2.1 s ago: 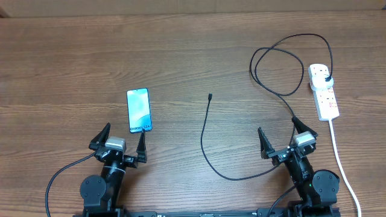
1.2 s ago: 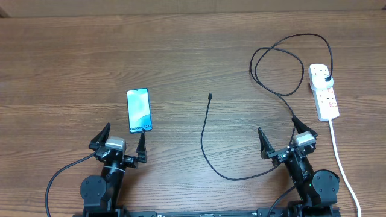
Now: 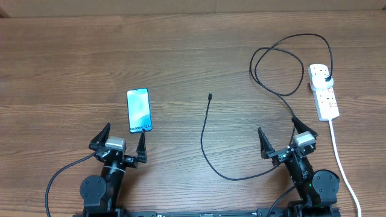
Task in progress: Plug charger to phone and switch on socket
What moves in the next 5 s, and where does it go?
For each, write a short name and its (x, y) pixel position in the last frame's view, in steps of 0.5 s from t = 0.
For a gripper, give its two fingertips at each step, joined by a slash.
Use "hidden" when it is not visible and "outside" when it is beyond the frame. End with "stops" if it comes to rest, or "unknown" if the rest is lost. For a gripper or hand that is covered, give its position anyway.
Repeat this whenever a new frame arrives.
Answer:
robot's left gripper: (111, 125)/(143, 130) (110, 125)/(143, 130) (111, 125)/(143, 130) (111, 125)/(143, 130) (109, 125)/(141, 129) (106, 125)/(139, 129) (108, 127)/(139, 130) (105, 110)/(137, 111) (105, 86)/(136, 83) (122, 88)/(149, 84) (122, 106)/(149, 100)

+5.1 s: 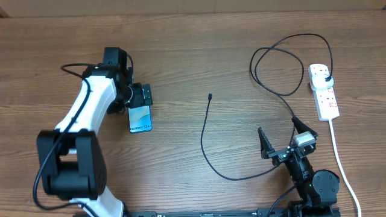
blue-screen smartphone: (139, 110) (139, 110) (139, 110) (142, 111) (152, 110) (159, 111) (156, 111) stops
robot's left gripper: (122, 109)/(149, 102) (125, 113)/(151, 107) (125, 114)/(151, 108) (128, 119)/(153, 115) (141, 119)/(167, 118) (149, 119)/(175, 114) (141, 115)/(166, 106) (143, 118)/(168, 111) stops

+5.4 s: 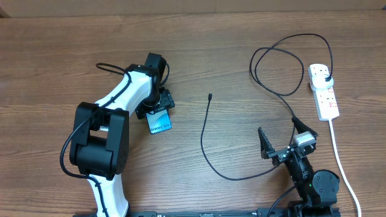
blue-screen smartphone: (156, 112) (155, 111) (154, 105) (160, 87) (177, 90) (183, 89) (188, 88) (189, 86) (191, 82) (196, 78) (199, 77)
robot's left gripper: (145, 117)/(165, 109) (146, 117)/(165, 109) (143, 105)/(163, 99) (151, 89)/(172, 81) (169, 92)/(188, 81) (176, 92)/(194, 78) (182, 91)/(199, 76) (183, 91)/(199, 75) (189, 91)/(202, 72) (195, 90)/(206, 68) (200, 87)/(209, 65)
robot's right gripper: (261, 129)/(293, 117) (261, 129)/(293, 117) (261, 129)/(293, 117) (261, 129)/(293, 117) (261, 129)/(293, 117) (261, 128)/(290, 119) (261, 128)/(285, 121) (254, 134)/(275, 125) (253, 128)/(272, 123) (247, 125)/(269, 128) (244, 126)/(266, 131)

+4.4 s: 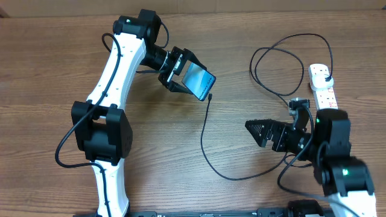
blue-screen smartphone: (195, 79) (199, 77) (199, 77) (195, 79) (195, 84) (198, 88) (201, 91) (202, 93) (203, 95) (203, 95) (215, 89)
robot's left gripper: (194, 90)/(205, 69) (199, 88)/(208, 65) (201, 87)/(209, 64) (194, 90)/(203, 68) (190, 95)/(200, 75) (191, 97)/(202, 77) (197, 101)/(209, 82) (200, 104)/(213, 86) (200, 105)/(213, 86) (200, 105)/(213, 86) (200, 101)/(216, 78)
robot's right gripper: (248, 124)/(269, 126) (245, 126)/(266, 131) (244, 125)/(266, 130) (246, 116)/(266, 125) (238, 95)/(253, 105) (209, 94)/(222, 102) (204, 94)/(214, 101) (207, 96)/(212, 99) (209, 97)/(211, 98) (210, 97)/(211, 98) (217, 94)/(217, 94)

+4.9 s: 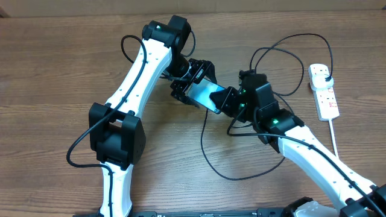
blue-screen smartphone: (206, 95) (250, 65) (258, 49) (251, 49) (245, 48) (241, 48) (238, 47) (225, 51) (187, 53) (158, 48) (157, 47)
robot's left gripper: (198, 105)/(214, 83) (222, 68)/(236, 48) (237, 52)/(248, 34) (238, 52)/(248, 36) (239, 48)/(244, 38) (241, 43)/(241, 41) (241, 43)/(241, 42) (228, 46)/(228, 46) (180, 54)/(180, 54) (159, 44)/(159, 44) (159, 43)/(159, 43)
robot's right gripper: (213, 96)/(214, 96) (254, 70)/(254, 70) (261, 55)/(261, 55) (242, 56)/(242, 56) (242, 55)/(242, 55) (243, 53)/(243, 53) (242, 52)/(241, 56) (239, 63)/(240, 77) (239, 100)/(253, 109) (230, 92)/(243, 96) (206, 87)/(214, 89)

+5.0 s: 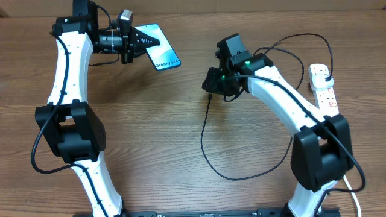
blue-screen smartphone: (157, 47) (147, 45) (147, 45) (148, 46) (148, 48) (149, 48) (151, 49) (160, 48) (169, 48) (175, 48) (175, 49)
black charger cable plug: (210, 97) (210, 97) hidden hidden hidden hidden (202, 92) (199, 95) (196, 97) (197, 100) (205, 103)
robot's left gripper: (159, 43)/(159, 43) (148, 40)/(148, 40) (148, 41)/(148, 40) (148, 42)/(148, 41) (149, 44)/(149, 43) (149, 44)/(149, 44) (153, 44)/(153, 44) (157, 44)/(157, 44) (173, 42)/(173, 42) (181, 44)/(181, 44) (186, 46)/(186, 46)
robot's right gripper: (206, 87)/(214, 89) (205, 92)/(211, 94) (208, 97)/(215, 99) (208, 98)/(213, 100) (209, 99)/(210, 100) (207, 102)/(207, 102) (202, 94)/(202, 94) (198, 100)/(198, 100) (198, 103)/(198, 103) (200, 100)/(200, 100) (200, 101)/(200, 101)

